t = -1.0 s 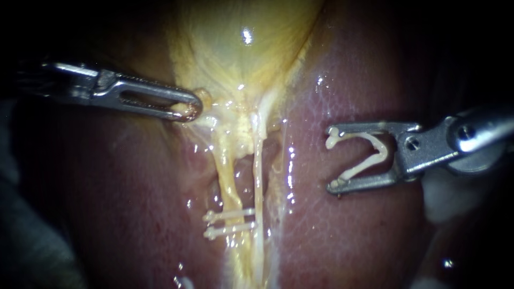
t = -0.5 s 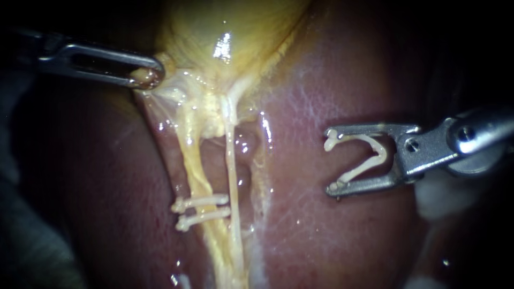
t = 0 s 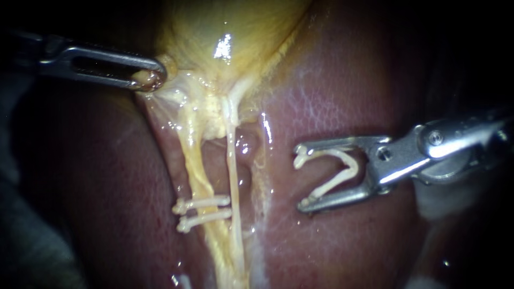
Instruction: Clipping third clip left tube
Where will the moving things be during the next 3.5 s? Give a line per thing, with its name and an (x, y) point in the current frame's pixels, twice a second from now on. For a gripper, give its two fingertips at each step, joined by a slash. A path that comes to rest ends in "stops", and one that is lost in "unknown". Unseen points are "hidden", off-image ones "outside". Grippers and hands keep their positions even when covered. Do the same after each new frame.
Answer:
white surgical clip: (326, 177) (284, 174) (255, 159) (241, 162) (227, 165) (204, 172) (195, 169) (194, 163)
right gripper: (295, 149)/(298, 208) (254, 156)/(256, 202) (227, 145)/(226, 178) (213, 151)/(214, 179) (199, 154)/(198, 182) (175, 163)/(176, 189) (165, 160)/(167, 185) (164, 156)/(165, 177)

